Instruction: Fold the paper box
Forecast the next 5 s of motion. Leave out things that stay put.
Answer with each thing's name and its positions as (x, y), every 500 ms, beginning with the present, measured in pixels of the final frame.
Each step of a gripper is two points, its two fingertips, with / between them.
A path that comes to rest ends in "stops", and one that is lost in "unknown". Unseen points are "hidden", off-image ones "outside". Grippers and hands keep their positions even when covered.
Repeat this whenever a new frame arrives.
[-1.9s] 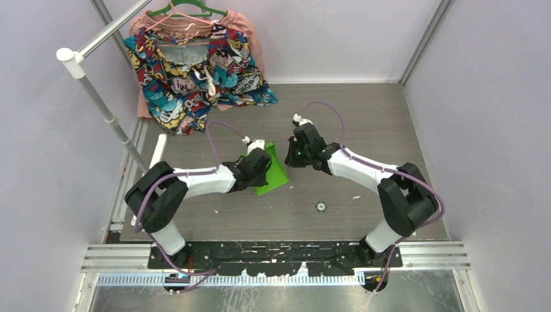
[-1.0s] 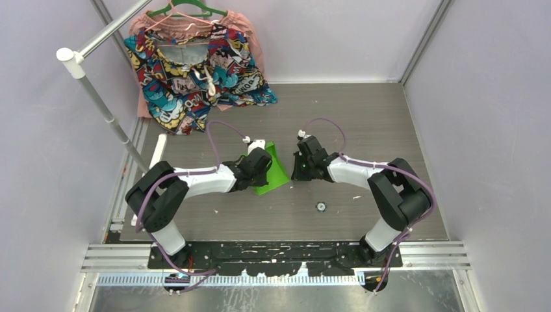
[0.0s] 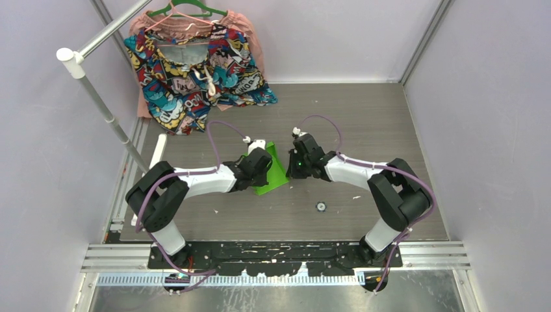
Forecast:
robot's right gripper: (287, 175)/(288, 175) (286, 177)/(287, 177) (283, 177)/(283, 177) (282, 177)/(282, 177) (280, 168)/(281, 168) (288, 163)/(288, 163) (286, 166)/(287, 166) (284, 168)/(284, 168) (279, 168)/(279, 168) stops

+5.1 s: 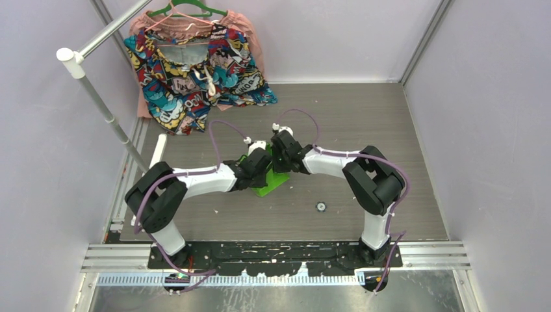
robot's left gripper: (262, 181)/(263, 181) (249, 174)/(251, 174) (233, 197)/(235, 197) (241, 188)/(243, 188) (244, 188)/(246, 188) (245, 187)/(248, 187) (243, 185)/(245, 185) (230, 187)/(230, 187) (239, 188)/(240, 187) (239, 184)/(240, 184) (242, 177)/(243, 177)

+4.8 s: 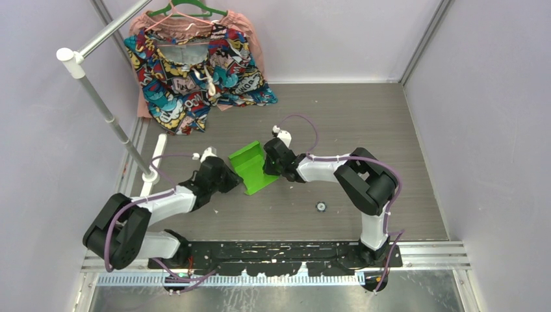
robot's left gripper: (241, 179)/(242, 178) (246, 175)/(247, 175) (249, 174)/(249, 174) (255, 173)/(255, 172) (254, 173)/(254, 173) (235, 177)/(236, 176) (234, 187)/(235, 187) (238, 179)/(239, 179) (240, 181)/(241, 181) stops

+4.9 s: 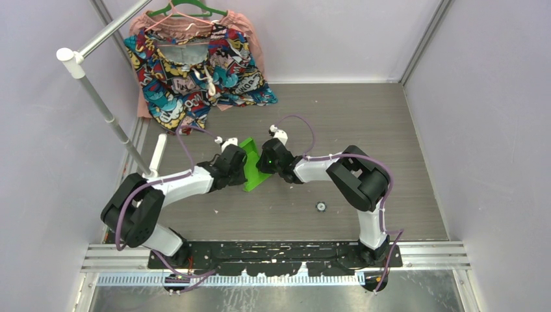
robot's left gripper: (242, 178)/(243, 178) (244, 178)/(244, 178) (245, 177)/(246, 177) (240, 168)/(240, 168) (228, 189)/(228, 189) (234, 196)/(235, 196) (239, 192)/(240, 192) (242, 188)/(243, 188) (244, 185)/(245, 185) (246, 186)/(246, 186) (250, 184)/(251, 184)

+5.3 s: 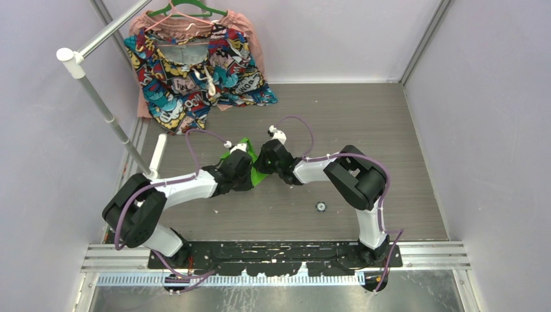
green paper box: (245, 165) (245, 165) (245, 165) (249, 169) (258, 176) (258, 177) (261, 175) (267, 170) (269, 164) stops
robot's left gripper: (251, 184)/(251, 184) (251, 185)/(251, 185) (246, 191)/(247, 191) (243, 186)/(244, 186) (237, 183)/(238, 182) (233, 196)/(234, 196) (242, 188)/(242, 188) (248, 178)/(249, 178) (248, 165)/(248, 165) (241, 160)/(242, 160) (240, 177)/(240, 177)
robot's right gripper: (257, 169)/(257, 169) (257, 169)/(257, 169) (256, 169)/(256, 169) (260, 172)/(260, 172) (266, 173)/(272, 172) (304, 189)/(304, 189) (296, 180)/(296, 180) (294, 183)/(294, 183) (304, 179)/(304, 179) (299, 176)/(299, 176) (292, 173)/(292, 173)

